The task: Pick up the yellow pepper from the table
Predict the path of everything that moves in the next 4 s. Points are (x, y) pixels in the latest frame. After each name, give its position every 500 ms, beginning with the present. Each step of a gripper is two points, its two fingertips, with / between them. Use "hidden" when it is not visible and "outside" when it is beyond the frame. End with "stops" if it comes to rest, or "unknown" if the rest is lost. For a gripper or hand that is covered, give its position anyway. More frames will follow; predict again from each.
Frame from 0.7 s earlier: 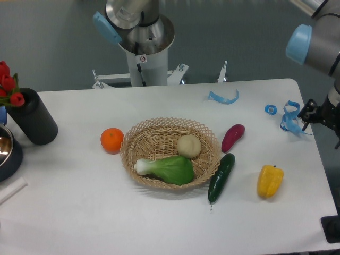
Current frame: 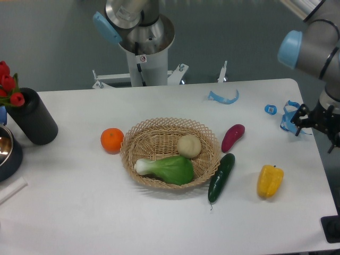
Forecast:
black robot gripper: (296, 135)/(329, 153) (286, 149)/(319, 163) (276, 162)/(310, 174) (267, 172)/(301, 183) (260, 180)/(294, 190) (254, 187)/(286, 198) (251, 189)/(281, 200) (252, 188)/(278, 197) (257, 188)/(275, 195)

